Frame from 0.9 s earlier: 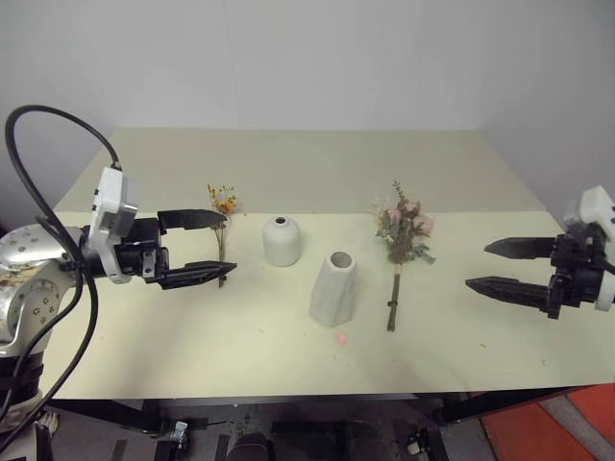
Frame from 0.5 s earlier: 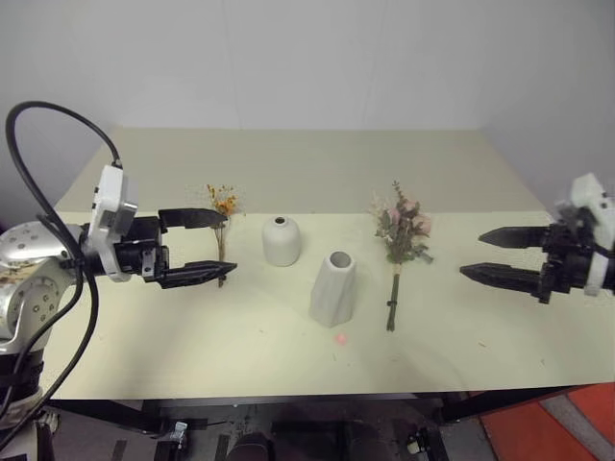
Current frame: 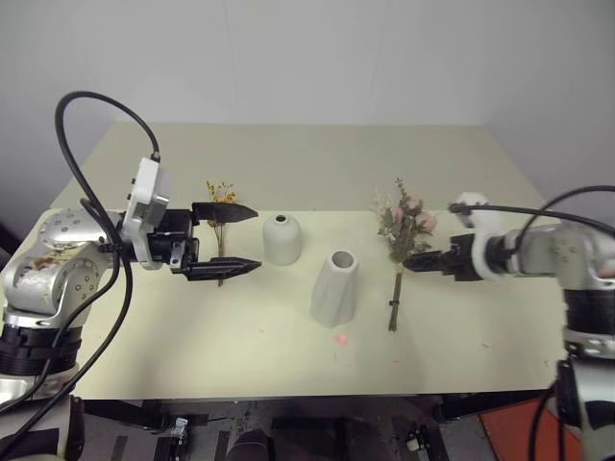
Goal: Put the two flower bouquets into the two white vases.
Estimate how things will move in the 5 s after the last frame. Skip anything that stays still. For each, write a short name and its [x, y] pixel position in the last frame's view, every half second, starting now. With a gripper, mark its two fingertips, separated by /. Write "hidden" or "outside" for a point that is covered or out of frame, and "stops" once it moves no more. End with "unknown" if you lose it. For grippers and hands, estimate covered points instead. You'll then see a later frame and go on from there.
pink rose bouquet: [403, 242] [401, 241] [394, 236] [405, 185] [424, 46] [402, 62] [381, 78] [367, 95] [363, 112] [343, 138] [346, 159]
left gripper: [258, 214]/[261, 263] [259, 220]/[263, 269] [258, 223]/[263, 273] [248, 221]/[255, 266] [238, 220]/[244, 263] [234, 221]/[241, 264] [230, 222]/[237, 266] [229, 223]/[236, 267] [229, 223]/[236, 267] [226, 221]/[235, 263] [222, 224]/[234, 256]
right gripper: [409, 256]/[403, 264] [399, 259]/[386, 268] [390, 259]/[383, 265] [402, 216]/[396, 220] [397, 94]/[389, 96] [375, 124]/[367, 127] [352, 154]/[344, 158] [340, 173]/[332, 176] [338, 186]/[330, 189] [340, 204]/[322, 219] [361, 215]/[343, 246]

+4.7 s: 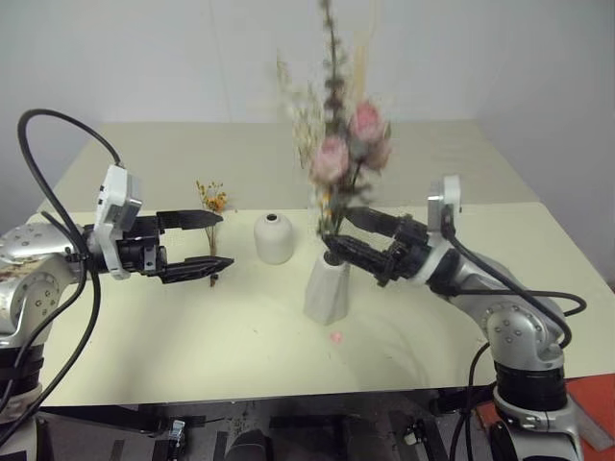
pink rose bouquet: [343, 154] [348, 162] [353, 171] [354, 175] [352, 174] [361, 177] [358, 176] [355, 175] stops
small yellow flower bouquet: [212, 228] [218, 228] [224, 228] [226, 225] [227, 189] [252, 96] [269, 105] [286, 114] [292, 126] [290, 134] [292, 144]
left gripper: [223, 218]/[234, 260] [221, 227]/[234, 253] [219, 236]/[234, 245] [221, 238]/[228, 240] [220, 207]/[225, 210] [250, 131]/[257, 133] [266, 141]/[272, 143] [281, 150]/[288, 153] [288, 158]/[295, 160] [286, 163]/[292, 165] [271, 178]/[283, 184]
right gripper: [342, 211]/[322, 237] [373, 218]/[357, 252] [405, 224]/[392, 268] [424, 226]/[414, 277] [430, 228]/[419, 273] [430, 219]/[411, 251] [431, 215]/[411, 245] stops

